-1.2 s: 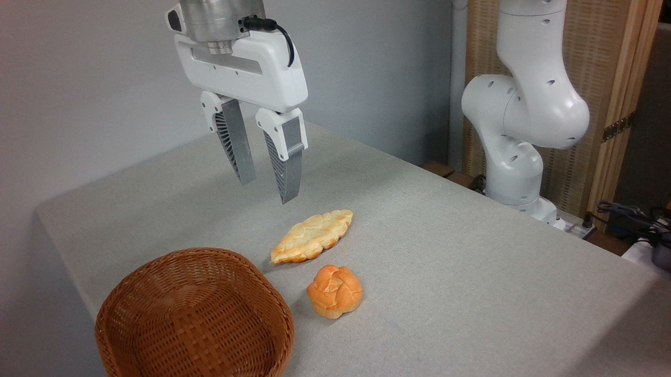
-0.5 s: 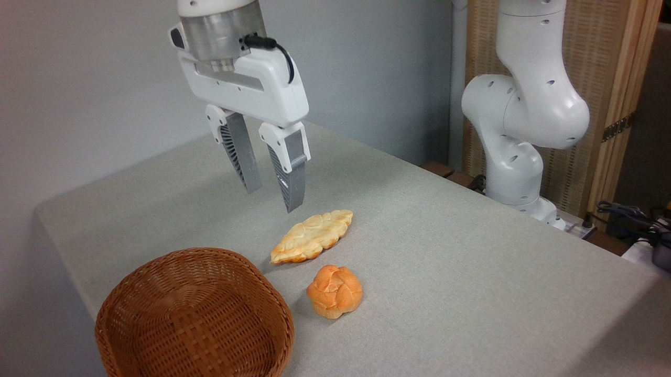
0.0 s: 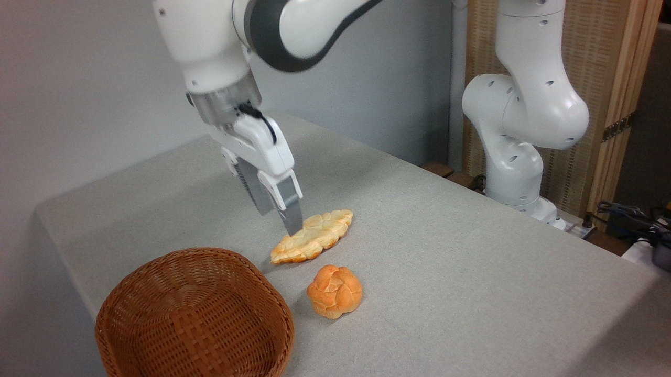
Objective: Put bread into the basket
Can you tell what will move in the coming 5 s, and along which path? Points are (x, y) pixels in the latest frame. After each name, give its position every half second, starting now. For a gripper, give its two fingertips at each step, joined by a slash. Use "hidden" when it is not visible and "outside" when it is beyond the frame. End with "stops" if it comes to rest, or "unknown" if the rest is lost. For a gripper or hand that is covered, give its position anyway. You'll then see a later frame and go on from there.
long pale braided bread: (311, 237) (311, 236) (311, 232) (310, 228) (283, 236) (217, 264) (176, 281) (174, 286) (176, 302) (179, 317) (181, 330)
robot gripper: (266, 213)/(295, 234) (299, 237)/(326, 257) (299, 232)/(320, 248) (299, 227)/(315, 239) (273, 234)/(285, 244) (210, 260)/(217, 272) (171, 275)/(176, 288) (172, 269)/(180, 282) (196, 235)/(213, 252) (219, 202)/(247, 223) (238, 175)/(274, 199)

